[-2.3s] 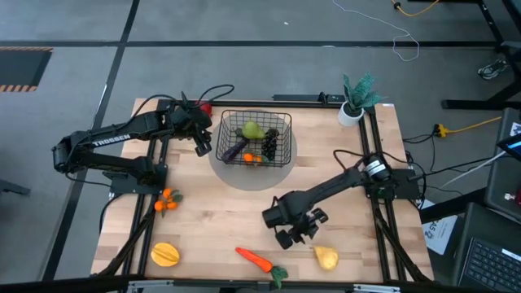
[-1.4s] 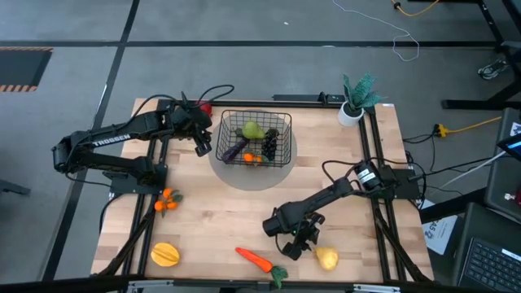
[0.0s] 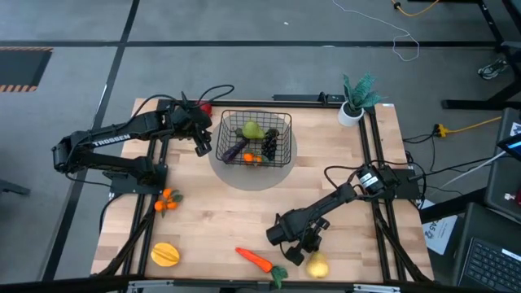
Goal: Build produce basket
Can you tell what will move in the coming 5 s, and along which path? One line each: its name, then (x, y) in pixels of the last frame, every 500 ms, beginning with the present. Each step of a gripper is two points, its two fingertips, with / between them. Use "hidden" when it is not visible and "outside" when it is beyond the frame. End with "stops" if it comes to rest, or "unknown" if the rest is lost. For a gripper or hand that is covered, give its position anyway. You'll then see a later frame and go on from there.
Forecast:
yellow pear: (317, 265) (319, 248) hidden (261, 141) hidden hidden (275, 155) stops
robot's left gripper: (209, 126)/(212, 132) (209, 126)/(212, 132) (208, 127)/(211, 133) (207, 127)/(210, 134) (207, 127)/(210, 134) (207, 127)/(210, 134) (209, 130)/(212, 136) (201, 159)/(200, 166) (179, 182)/(176, 189) (192, 198)/(187, 205) (196, 206)/(191, 212)
robot's right gripper: (317, 252)/(317, 252) (317, 234)/(317, 234) (276, 188)/(276, 188) (268, 135)/(268, 135) (271, 126)/(277, 125) (260, 134)/(267, 131) (255, 219)/(259, 212) (241, 266)/(243, 258) (253, 266)/(255, 259) (273, 275)/(276, 267) (276, 275)/(279, 268)

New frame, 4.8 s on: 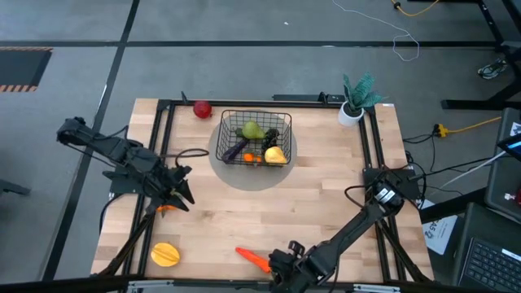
carrot with green top: (261, 264) (261, 264) (260, 264) (257, 258) (255, 237) (250, 230) (248, 230) (247, 218) (246, 204) (245, 190) (245, 171)
robot's right gripper: (275, 276)/(278, 269) (276, 275)/(279, 268) (276, 275)/(279, 268) (273, 268)/(276, 261) (272, 236)/(276, 230) (268, 235)/(271, 231) (263, 235)/(263, 235) (258, 216)/(258, 216) (256, 200)/(256, 200) (252, 187)/(252, 187) (255, 160)/(255, 160)

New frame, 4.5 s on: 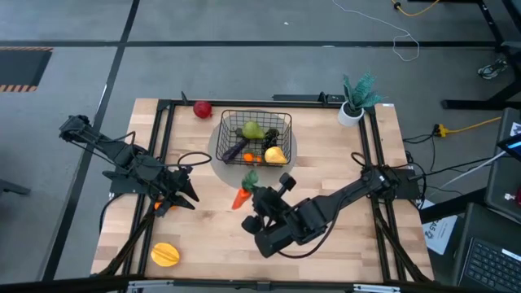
carrot with green top: (245, 190) (245, 171) (245, 152) (247, 147) (250, 157) stops
robot's left gripper: (199, 202)/(196, 208) (199, 202)/(196, 208) (199, 202)/(196, 208) (200, 201)/(196, 207) (200, 200)/(196, 207) (201, 199)/(197, 206) (195, 206)/(190, 213) (170, 226)/(165, 232) (163, 206)/(162, 212) (172, 196)/(173, 203) (169, 197)/(173, 202)
robot's right gripper: (252, 187)/(252, 187) (255, 160)/(255, 160) (253, 135)/(253, 135) (246, 123)/(249, 120) (244, 129)/(249, 124) (245, 143)/(250, 137) (247, 184)/(250, 177) (268, 227)/(270, 219) (272, 238)/(275, 230) stops

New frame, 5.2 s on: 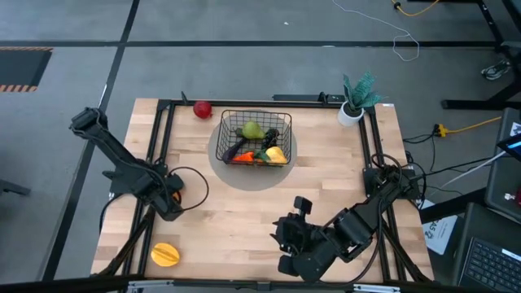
cluster of small oranges: (171, 195) (172, 193) (171, 194) hidden hidden hidden hidden hidden (227, 149) (232, 147) (238, 145)
robot's left gripper: (170, 197)/(174, 202) (159, 187)/(164, 192) (162, 189)/(167, 194) (164, 186)/(169, 191) (167, 186)/(172, 191) (167, 184)/(172, 189) (168, 187)/(170, 188) (183, 189)/(183, 189) (213, 163)/(213, 163) (228, 129)/(228, 131) (226, 113)/(228, 121)

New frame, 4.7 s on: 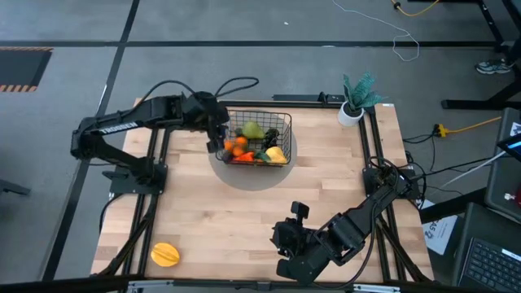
red pomegranate: hidden hidden (203, 109) (200, 117) (196, 131) (192, 145) (195, 171) (204, 196) (219, 213) (228, 226) (241, 217)
robot's left gripper: (228, 120)/(229, 127) (220, 99)/(223, 107) (218, 85)/(223, 89) (201, 87)/(206, 91) (196, 98)/(200, 103) (180, 134)/(183, 138) (179, 139)/(182, 145) (178, 161)/(180, 166) (210, 193)/(207, 200) (227, 230)/(223, 237) (235, 233)/(231, 240)
robot's right gripper: (271, 240)/(273, 231) (271, 240)/(273, 231) (271, 240)/(273, 231) (271, 240)/(273, 231) (271, 240)/(273, 231) (272, 242)/(274, 233) (272, 243)/(274, 233) (272, 241)/(274, 232) (270, 238)/(273, 229) (264, 230)/(267, 222) (257, 232)/(261, 224)

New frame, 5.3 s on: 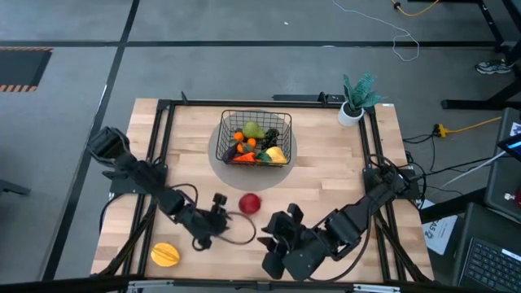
red pomegranate: (250, 203) (253, 186) (251, 185) (251, 189) (254, 190) (254, 190) (254, 190) (254, 190) (254, 190) hidden (254, 190)
robot's left gripper: (234, 219)/(232, 226) (225, 195)/(224, 201) (221, 183)/(221, 190) (216, 180)/(215, 186) (210, 174)/(210, 181) (207, 170)/(207, 177) stops
robot's right gripper: (257, 239)/(262, 231) (255, 212)/(261, 205) (259, 208)/(265, 202) (270, 201)/(276, 197) (269, 196)/(275, 191) (268, 196)/(275, 191) (268, 196)/(275, 191) (266, 200)/(272, 195) (267, 195)/(273, 192) (259, 198)/(264, 194) (262, 206)/(267, 202)

